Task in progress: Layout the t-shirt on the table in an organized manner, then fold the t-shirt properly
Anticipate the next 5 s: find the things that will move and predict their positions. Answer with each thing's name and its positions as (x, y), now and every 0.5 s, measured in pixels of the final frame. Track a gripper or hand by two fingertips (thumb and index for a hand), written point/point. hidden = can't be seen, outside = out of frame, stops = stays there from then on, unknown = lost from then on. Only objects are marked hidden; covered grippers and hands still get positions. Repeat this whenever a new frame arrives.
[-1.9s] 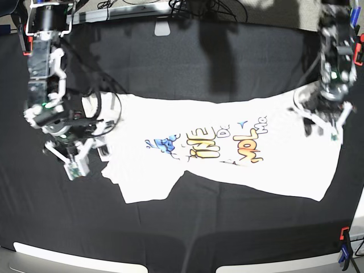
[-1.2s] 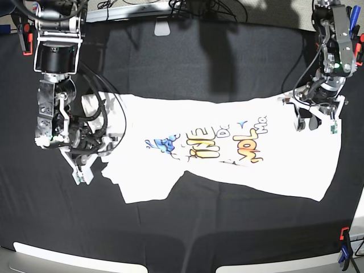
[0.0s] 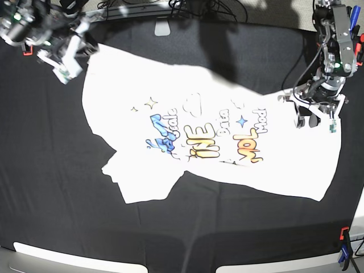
white printed t-shirt: (208, 130) (208, 125) (209, 125) (209, 123) (213, 121) (215, 121) (217, 121) (218, 123) stops
robot's left gripper: (309, 146)/(298, 146) (325, 126)/(314, 123) (349, 103)/(337, 100) (330, 94)/(325, 94) (352, 102)/(351, 102) (358, 102)/(352, 103) outside/(362, 104) outside/(358, 100) (335, 86)/(331, 78) (347, 89)/(341, 79) (336, 86)/(335, 85)
robot's right gripper: (92, 53)/(92, 53) (80, 50)/(80, 50) (81, 53)/(81, 53) (81, 53)/(81, 53) (81, 53)/(81, 53) (79, 72)/(78, 72) (78, 88)/(78, 89) (77, 95)/(77, 96) (69, 97)/(69, 97) stops

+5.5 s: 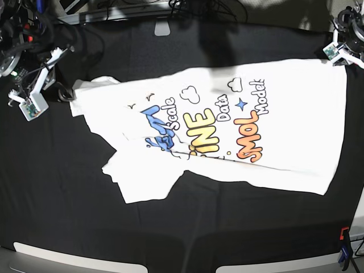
white printed t-shirt: (217, 125) (214, 131) (211, 140) stops
robot's left gripper: (335, 89)/(335, 88) (347, 102)/(347, 102) (355, 138)/(354, 137) (357, 158)/(347, 153) (330, 144)/(324, 135) (331, 158)/(326, 149) (339, 167)/(334, 158) (334, 161)/(330, 152) (331, 157)/(328, 148) (329, 168)/(325, 159) (331, 167)/(327, 159)
robot's right gripper: (71, 98)/(70, 98) (64, 110)/(63, 110) (60, 121)/(60, 122) (63, 120)/(62, 120) stops

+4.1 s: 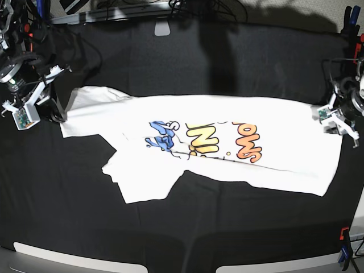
white printed t-shirt: (209, 140) (209, 140) (209, 140) (209, 140) (209, 140) (212, 131) (218, 114) (216, 118) (215, 125) stops
robot's left gripper: (328, 154)/(325, 145) (330, 172)/(326, 164) (330, 168)/(326, 159) (321, 160)/(319, 156) (324, 146)/(324, 146) (356, 117)/(356, 117) outside outside outside outside (357, 114)/(357, 114)
robot's right gripper: (63, 119)/(62, 119) (63, 119)/(62, 119) (63, 118)/(62, 118) (63, 118)/(62, 118) (59, 115)/(59, 115) (69, 90)/(68, 90) (79, 49)/(79, 49) (83, 61)/(83, 62) (71, 103)/(71, 103) (105, 104)/(104, 104) (92, 111)/(92, 111)

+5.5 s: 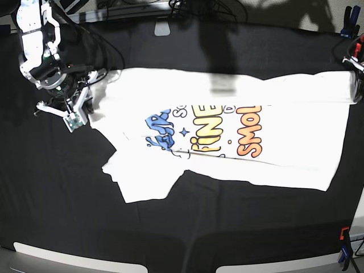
human hand: outside outside outside (0, 177)/(7, 193) (2, 156)/(22, 175) (5, 148)/(26, 164) (0, 147)/(15, 160) outside outside outside outside
robot's left gripper: (359, 122)/(355, 120) outside/(357, 128) outside/(361, 153) outside/(357, 198) (338, 201)/(329, 203) (336, 193)/(326, 195) (324, 192)/(323, 192) stops
robot's right gripper: (90, 111)/(83, 116) (89, 118)/(77, 124) (82, 153)/(70, 157) (105, 185)/(94, 185) (119, 184)/(108, 184) (120, 180)/(110, 180) (120, 181)/(110, 182) (112, 201)/(97, 202) (122, 191)/(108, 190) (127, 189)/(119, 189) (121, 182)/(109, 183)

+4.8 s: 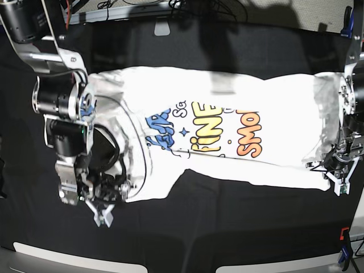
white printed t-shirt: (217, 125) (217, 125) (218, 131) (223, 140) (224, 138) (224, 134) (219, 125) (213, 115) stops
robot's left gripper: (324, 193)/(324, 193) (324, 193)/(324, 193) (323, 208)/(322, 208) (344, 215)/(343, 215) (360, 184)/(360, 184) outside (359, 161)/(358, 161) (350, 149)/(350, 149) (354, 143)/(346, 144) (349, 134)/(341, 136) (334, 129)/(333, 129)
robot's right gripper: (119, 187)/(106, 188) (127, 182)/(123, 183) (119, 206)/(119, 206) (142, 214)/(141, 214) (152, 198)/(151, 198) (136, 199)/(136, 199) (125, 171)/(124, 172) (100, 136)/(99, 136) (107, 123)/(95, 129) (113, 148)/(100, 154) (113, 149)/(100, 155)

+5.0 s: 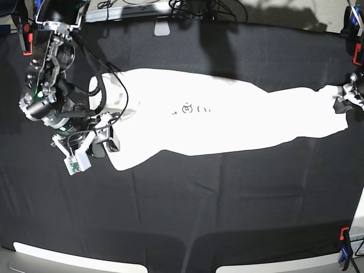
white printed t-shirt: (211, 113) (221, 113) (220, 111) (220, 111) (225, 111) (210, 112) (202, 112) stops
human hand: outside outside (0, 90)/(12, 100) (0, 77)/(5, 85) outside outside outside outside outside outside outside
robot's left gripper: (334, 129)/(333, 129) outside (361, 134)/(353, 136) (347, 124)/(341, 126) (361, 136)/(360, 136) (326, 133)/(324, 134) (258, 134)/(256, 133) (228, 145)/(217, 140) (288, 165)/(277, 164) (300, 162)/(288, 161) (301, 164)/(289, 163)
robot's right gripper: (113, 149)/(100, 155) (113, 152)/(101, 158) (113, 152)/(101, 158) (113, 152)/(101, 158) (113, 153)/(101, 158) (114, 153)/(101, 159) (114, 153)/(101, 159) (113, 149)/(100, 155) (92, 136)/(76, 142) (104, 122)/(92, 124) (109, 126)/(99, 126)

